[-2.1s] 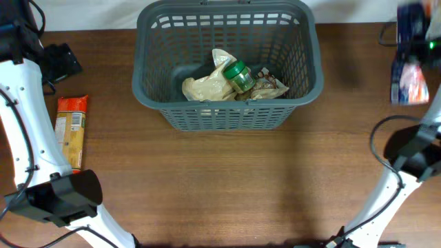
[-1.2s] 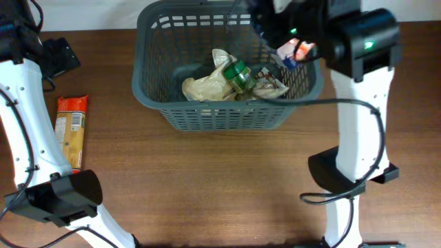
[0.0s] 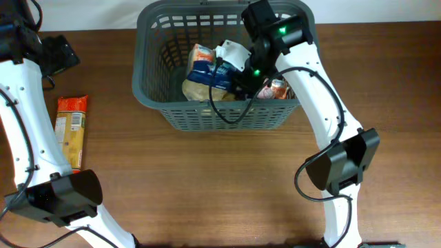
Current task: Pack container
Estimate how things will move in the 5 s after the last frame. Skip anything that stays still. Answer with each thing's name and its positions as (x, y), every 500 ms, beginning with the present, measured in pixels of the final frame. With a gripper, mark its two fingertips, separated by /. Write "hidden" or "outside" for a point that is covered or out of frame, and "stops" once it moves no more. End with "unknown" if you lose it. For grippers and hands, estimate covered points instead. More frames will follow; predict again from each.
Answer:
blue and orange tissue multipack: (237, 77) (225, 112) stops
robot's left gripper: (30, 81)/(68, 61) (30, 81)/(68, 61) (29, 80)/(68, 60) (29, 80)/(68, 60) (33, 82)/(74, 72) (31, 114)/(70, 107) (45, 139)/(80, 130) (55, 144)/(88, 139) (56, 143)/(88, 139) (63, 148)/(92, 144) (73, 142)/(74, 142)
robot's right gripper: (234, 90)/(239, 81) (226, 91)/(242, 64) outside outside outside stops

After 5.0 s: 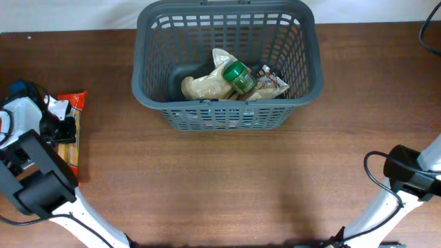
spaghetti packet with red ends: (68, 137) (67, 122) (75, 63) (97, 8) (151, 6) (200, 28) (216, 61) (219, 74) (222, 90) stops
jar with green lid: (239, 76) (239, 76) (239, 76) (239, 76) (239, 76) (239, 76) (239, 77) (240, 79) (239, 75) (245, 70) (247, 68)
robot's left gripper: (73, 142)/(74, 142) (73, 131)/(74, 131) (54, 50)/(56, 50) outside outside (201, 26)/(203, 28) (212, 67)/(213, 68) (212, 78)/(213, 80) (213, 60)/(225, 88) (206, 16)/(227, 50) outside

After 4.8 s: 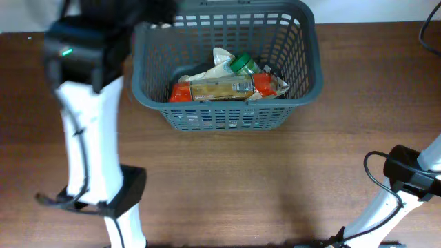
robot's left gripper: outside outside (65, 24)/(120, 23) (46, 30)/(107, 28) outside/(52, 59) (53, 123)/(108, 115) (85, 143)/(130, 137) (108, 154)/(147, 150) (117, 158)/(154, 155) (119, 160)/(155, 157) (109, 160)/(147, 156)

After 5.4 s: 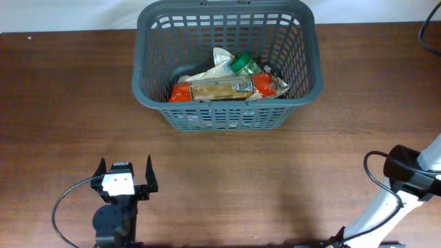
robot's right gripper: outside outside outside outside outside (416, 89)/outside (363, 119)/(417, 117) (335, 136)/(381, 130) (322, 145)/(362, 140) (316, 150)/(354, 145) (308, 152)/(345, 145)

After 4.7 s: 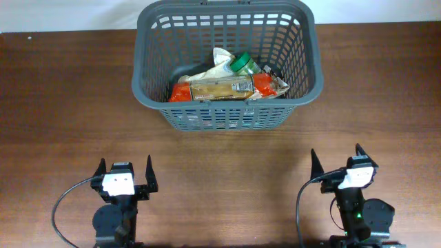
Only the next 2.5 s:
robot's right gripper: (315, 150)/(352, 145) (305, 154)/(341, 145) stops

